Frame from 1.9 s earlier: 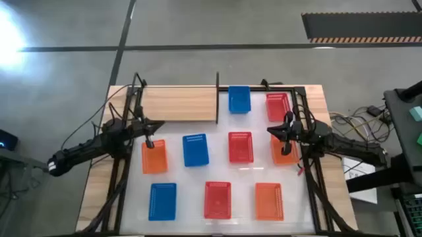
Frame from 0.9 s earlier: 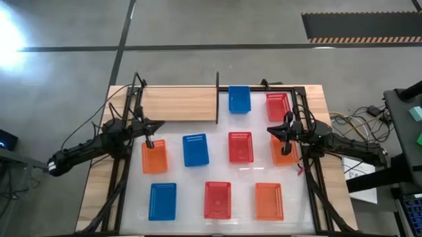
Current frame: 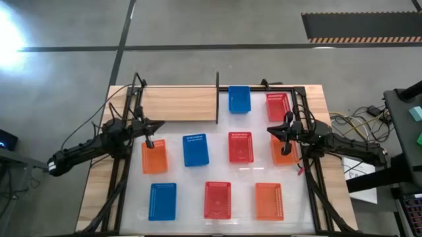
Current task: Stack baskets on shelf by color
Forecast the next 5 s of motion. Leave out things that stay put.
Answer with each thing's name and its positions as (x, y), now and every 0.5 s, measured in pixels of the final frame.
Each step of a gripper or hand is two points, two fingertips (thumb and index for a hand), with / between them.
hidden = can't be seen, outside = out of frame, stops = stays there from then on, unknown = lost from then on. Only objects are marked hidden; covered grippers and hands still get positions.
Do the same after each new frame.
red plastic basket: (241, 147) (241, 147) (241, 147) (241, 147) (241, 147) (241, 147) (243, 144) (245, 140) (251, 133) (271, 111) (279, 101)
robot's right gripper: (265, 131)/(265, 131) (265, 131)/(265, 130) (272, 123)/(272, 122) (261, 121)/(261, 120) (248, 131)/(249, 125) (243, 155)/(244, 146) (240, 167)/(241, 157) (241, 163)/(241, 163) (257, 144)/(257, 144) (280, 120)/(280, 120) (282, 114)/(282, 114)

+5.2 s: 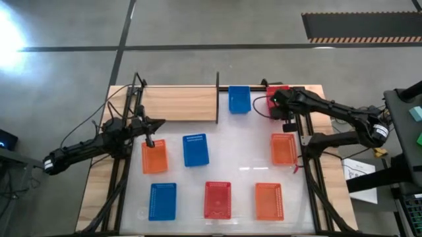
hand on the left: outside (33, 140)/(42, 133) outside (15, 59)/(21, 57) outside outside outside outside outside outside outside
hand on the right: outside (34, 151)/(40, 151) (71, 84)/(79, 87) outside outside outside outside outside outside outside outside
robot's left gripper: (166, 121)/(166, 121) (167, 121)/(167, 121) (167, 122)/(167, 122) (168, 124)/(168, 124) (171, 125)/(171, 125) (172, 125)/(172, 125) (172, 123)/(172, 123) (172, 124)/(172, 124) (174, 128)/(174, 128) (182, 136)/(182, 136) (192, 150)/(192, 156)
robot's right gripper: (281, 114)/(281, 114) (281, 116)/(281, 116) (282, 118)/(282, 117) (281, 117)/(281, 112) (275, 114)/(275, 114) (256, 115)/(256, 115) (244, 128)/(244, 127) (246, 156)/(247, 150) (242, 166)/(243, 160) (239, 155)/(239, 155) (239, 152)/(239, 152)

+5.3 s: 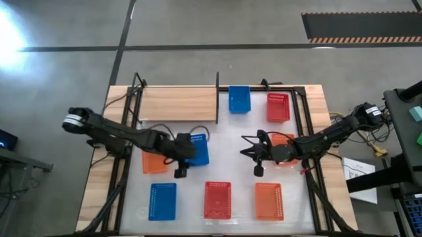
blue plastic basket: (196, 150) (196, 150) (196, 150) (202, 149) (227, 146) (235, 140) (239, 138) stops
robot's left gripper: (196, 157)/(196, 164) (200, 161)/(199, 170) (195, 162)/(195, 167) (200, 163)/(200, 163) (223, 158)/(223, 158) (233, 153)/(233, 153) (237, 149)/(237, 149) (237, 145)/(237, 149) (225, 146)/(225, 146) (201, 141)/(201, 141) (194, 138)/(194, 139)
robot's right gripper: (240, 152)/(240, 152) (241, 151)/(241, 151) (241, 151)/(241, 151) (241, 151)/(241, 151) (246, 153)/(246, 153) (248, 155)/(248, 155) (249, 155)/(249, 155) (248, 155)/(248, 155) (248, 154)/(248, 154) (240, 149)/(241, 147) (240, 153)/(242, 146)

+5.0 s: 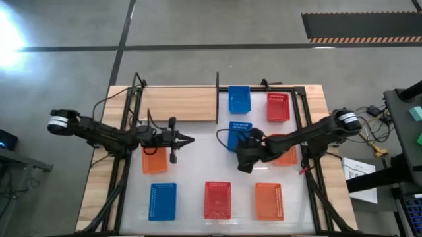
blue plastic basket: (240, 137) (240, 136) (244, 132) (242, 114) (240, 96) (240, 98) stops
robot's right gripper: (240, 153)/(242, 146) (240, 151)/(240, 149) (243, 148)/(243, 148) (245, 114)/(245, 114) (242, 107)/(242, 107) (241, 108)/(241, 108) (240, 109)/(240, 106) (245, 104)/(245, 104) (243, 121)/(243, 121) (244, 144)/(244, 144) (257, 187)/(257, 186)

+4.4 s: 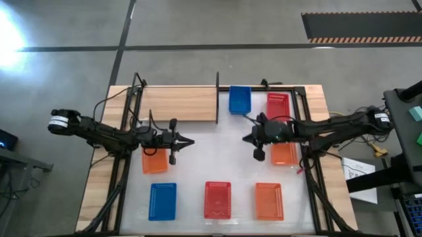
orange plastic basket: (269, 201) (269, 201) (269, 201) (269, 201) (270, 202) (273, 195) (277, 177) (281, 155) (285, 145) stops
robot's right gripper: (243, 139)/(243, 139) (253, 179)/(253, 179) (268, 214)/(269, 208) (270, 226)/(271, 218) (269, 220)/(269, 220) (272, 214)/(272, 214) (274, 201)/(274, 201) (283, 167)/(283, 167) (286, 161)/(286, 161) stops

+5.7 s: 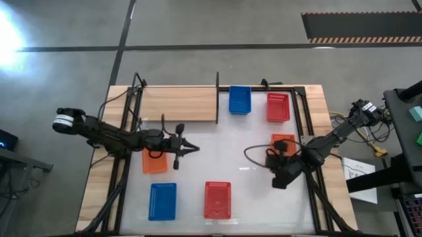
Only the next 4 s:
blue plastic basket: (163, 201) (163, 201) (163, 201) (171, 190) (186, 171) (200, 153) (218, 149) (223, 152) (227, 151)
robot's left gripper: (200, 149)/(200, 150) (194, 165)/(194, 165) (174, 181)/(172, 188) (171, 182)/(170, 186) (177, 174)/(177, 174) (203, 136)/(203, 136) (224, 133)/(224, 133) (229, 137)/(229, 137) (232, 132)/(232, 136)
robot's right gripper: (266, 166)/(266, 166) (243, 166)/(243, 166) (243, 167)/(243, 167) (243, 167)/(243, 167) (244, 167)/(244, 167) (247, 169)/(247, 169) stops

